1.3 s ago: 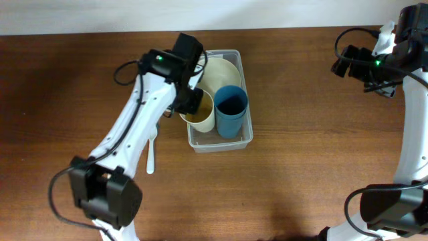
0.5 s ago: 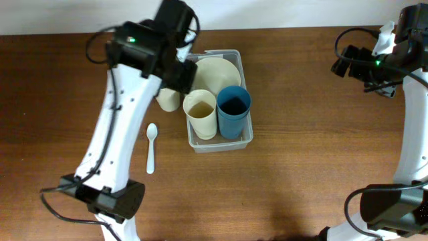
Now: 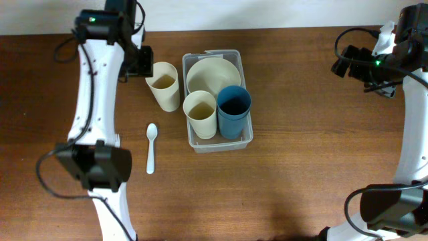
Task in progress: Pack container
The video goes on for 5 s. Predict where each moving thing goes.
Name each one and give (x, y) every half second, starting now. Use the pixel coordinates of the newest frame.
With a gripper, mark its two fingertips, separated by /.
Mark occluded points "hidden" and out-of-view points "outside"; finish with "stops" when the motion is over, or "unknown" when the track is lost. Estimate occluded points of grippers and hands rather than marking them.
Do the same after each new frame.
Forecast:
cream cup: (164, 86) (163, 82) (162, 78) (163, 76) (175, 85) (186, 94) (191, 96) (190, 93) (196, 97) (203, 104) (203, 104)
robot's left gripper: (130, 73)/(150, 73) (147, 84)/(160, 84) (149, 93)/(149, 93) (149, 69)/(149, 69) (166, 89)/(166, 89) (174, 93)/(174, 93) (173, 97)/(173, 97) (167, 86)/(167, 86) (174, 86)/(180, 88) (152, 73)/(174, 78) (131, 115)/(152, 117)

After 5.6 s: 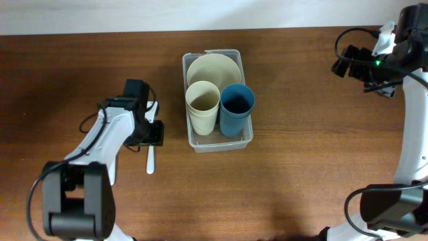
white plastic spoon: (151, 148) (151, 148) (152, 152) (170, 146) (188, 139) hidden hidden hidden hidden (220, 142) (220, 142)
robot's left gripper: (144, 142)/(160, 142) (147, 149)/(161, 149) (152, 152)/(154, 152) (143, 120)/(146, 120) (185, 129)/(188, 131) (222, 145)/(223, 148) (227, 134)/(227, 137) (223, 125)/(223, 128) (221, 122)/(221, 130) (204, 122)/(209, 138) (143, 126)/(154, 131)

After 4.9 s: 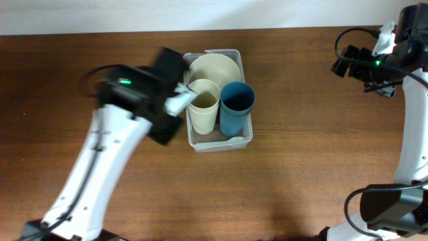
white plastic fork: hidden hidden (113, 159) (113, 159) (114, 159) (114, 155) (110, 143) hidden hidden hidden (222, 141)
robot's left gripper: (154, 127)/(164, 134) (107, 142)/(123, 142) (94, 165)/(118, 159) (101, 162)/(119, 158) (107, 169)/(122, 166) (115, 167)/(117, 166) (112, 134)/(115, 134) (183, 145)/(185, 148) (218, 140)/(218, 144) (217, 131)/(218, 134) (203, 111)/(214, 145)

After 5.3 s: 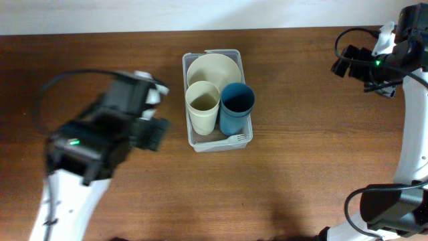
robot's left gripper: (111, 109)/(152, 124) (64, 126)/(109, 120) (65, 126)/(110, 120) (65, 126)/(110, 120) (65, 126)/(110, 120) (65, 126)/(110, 121) (65, 126)/(110, 121) (65, 126)/(110, 121) (65, 126)/(110, 121) (66, 127)/(111, 122) (75, 108)/(120, 109)
robot's right gripper: (333, 68)/(365, 83) (333, 68)/(365, 83) (333, 68)/(365, 83) (329, 65)/(366, 76) (326, 110)/(368, 116) (336, 145)/(378, 155) (320, 162)/(356, 171) (315, 168)/(349, 176) stops

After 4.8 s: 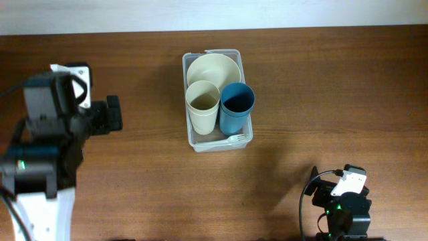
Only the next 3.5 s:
robot's left gripper: (68, 106)/(113, 103) (99, 141)/(138, 144) (111, 163)/(147, 166) (117, 167)/(152, 171) (119, 171)/(153, 175) stops

